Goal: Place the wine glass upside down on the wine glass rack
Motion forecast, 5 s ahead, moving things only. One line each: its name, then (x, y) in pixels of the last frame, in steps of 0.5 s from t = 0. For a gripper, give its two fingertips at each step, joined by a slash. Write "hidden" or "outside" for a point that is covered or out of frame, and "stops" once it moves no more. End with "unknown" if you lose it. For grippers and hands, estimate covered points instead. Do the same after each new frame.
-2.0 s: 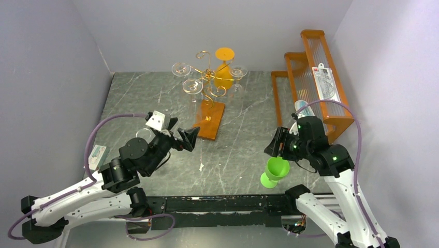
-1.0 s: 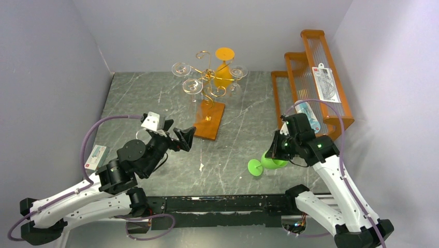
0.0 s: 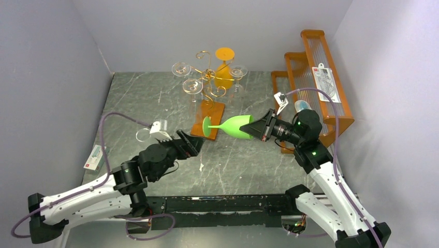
green wine glass: (230, 127) (228, 128) (228, 127) (230, 130) (237, 151) (241, 165) (242, 170) (241, 165) (239, 154) (240, 124) (234, 115)
robot's left gripper: (188, 139)/(204, 137) (203, 133)/(207, 134) (204, 131)/(204, 131) (205, 127)/(205, 127) (212, 136)/(213, 136) (217, 145)/(217, 145) (219, 150)/(219, 150) (218, 149)/(218, 149) (209, 136)/(218, 150) (180, 115)/(196, 123) (176, 115)/(191, 121)
robot's right gripper: (240, 127)/(240, 127) (238, 129)/(238, 129) (238, 128)/(238, 128) (243, 127)/(252, 125) (239, 130)/(247, 123) (220, 150)/(223, 146) (223, 154)/(225, 151) (225, 156)/(225, 156) (230, 136)/(231, 136) (240, 106)/(240, 106) (232, 99)/(232, 99)

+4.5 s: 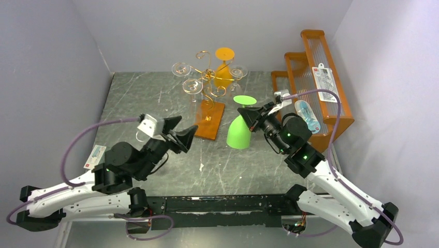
green wine glass: (241, 125) (234, 115) (229, 110) (226, 106) (223, 103) (221, 103) (219, 105) (217, 107) (217, 110) (218, 112) (220, 113)
orange wine glass: (224, 69) (224, 69) (224, 69) (224, 69) (224, 69) (225, 70) (228, 72) (230, 74) (232, 75) stops
robot's left gripper: (182, 116)/(198, 125) (175, 114)/(191, 121) (180, 116)/(195, 122) (176, 115)/(192, 120) (171, 114)/(188, 118) (169, 114)/(186, 118) stops
robot's right gripper: (240, 108)/(241, 107) (233, 99)/(233, 99) (227, 97)/(227, 97) (224, 94)/(224, 94) (221, 91)/(222, 90) (217, 91)/(218, 91) (214, 93)/(215, 93) (211, 97)/(212, 96) (211, 101)/(211, 100) (213, 104)/(213, 103) (215, 104)/(215, 104)

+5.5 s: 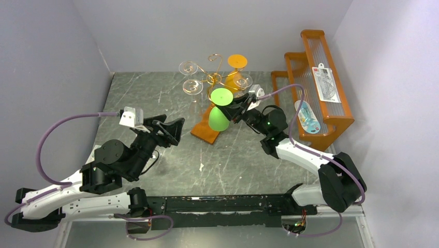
clear wine glass: hidden hidden (147, 144) (147, 144) (147, 144) (147, 144) (148, 144) (151, 145) (179, 146) (204, 151) (207, 147)
robot's left gripper: (167, 114)/(184, 117) (158, 113)/(179, 116) (163, 129)/(186, 131) (155, 128)/(179, 127) (145, 122)/(161, 119) (149, 130)/(158, 128) (148, 134)/(156, 133) (159, 135)/(160, 135) (185, 144)/(186, 144) (202, 148)/(202, 148) (203, 148)/(204, 148)
robot's right gripper: (216, 103)/(218, 100) (221, 110)/(226, 102) (239, 124)/(247, 118) (246, 133)/(253, 129) (240, 132)/(247, 129) (236, 129)/(243, 126) (234, 128)/(240, 125) (235, 128)/(241, 127) (228, 144)/(233, 149) (222, 144)/(225, 152) (218, 143)/(220, 151)

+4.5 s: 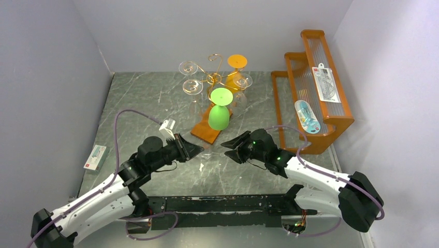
clear wine glass: (204, 151) (207, 147) (213, 148) (216, 148) (219, 148) (227, 154) (235, 152) (239, 147) (237, 150) (235, 155) (233, 157)
robot's left gripper: (202, 148)/(202, 148) (204, 148)/(204, 148) (211, 151)/(212, 151) (212, 153)/(214, 155) (208, 154)/(215, 160) (210, 155)/(215, 163) (213, 150)/(220, 156) (217, 142)/(223, 148) (223, 141)/(228, 141) stops
robot's right gripper: (222, 144)/(225, 152) (218, 143)/(220, 151) (218, 147)/(219, 151) (219, 147)/(220, 150) (221, 145)/(221, 147) (232, 143)/(233, 144) (238, 139)/(239, 139) (237, 139)/(238, 138) (232, 143)/(233, 141) (228, 149)/(229, 148) (226, 152)/(227, 150)

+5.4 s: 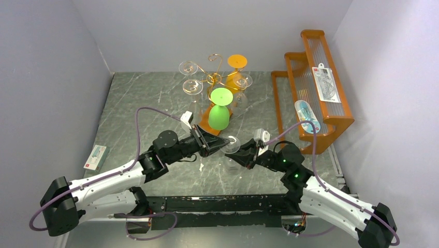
clear wine glass: (233, 158) (204, 151) (178, 138) (167, 101) (171, 70) (195, 56) (204, 57) (208, 62) (214, 65) (216, 65) (216, 60)
robot's left gripper: (229, 142)/(229, 141) (212, 138)/(212, 138) (177, 123)/(177, 123) (158, 96)/(158, 96) (168, 55)/(168, 55) (198, 36)/(198, 36) (205, 46)/(205, 46) (204, 49)/(204, 49) (217, 50)/(217, 50) (220, 48)/(220, 47) (219, 45)/(219, 45)
robot's right gripper: (225, 153)/(226, 151) (223, 153)/(227, 143) (225, 150)/(230, 140) (226, 148)/(230, 140) (226, 148)/(230, 141) (227, 149)/(231, 141) (228, 149)/(232, 141) (228, 148)/(232, 140) (232, 146)/(237, 139) stops

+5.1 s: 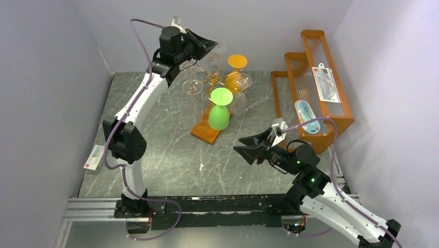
clear wine glass: (215, 59) (213, 59) (211, 64) (210, 66) stops
robot's left gripper: (218, 45)/(218, 44) (214, 43)/(214, 43) (210, 49)/(210, 48) (206, 50)/(208, 48) (204, 50)/(207, 48) (203, 47)/(205, 45) (166, 47)/(180, 43) (124, 118)/(147, 115) (88, 130)/(114, 127) stops
robot's right gripper: (234, 146)/(239, 139) (234, 146)/(239, 139) (232, 147)/(237, 140) (232, 147)/(237, 140) (233, 146)/(238, 139) (233, 146)/(238, 139) (241, 134)/(249, 128) (274, 113)/(289, 110) (293, 110)/(318, 106) (294, 108)/(318, 107) (299, 109)/(322, 109)

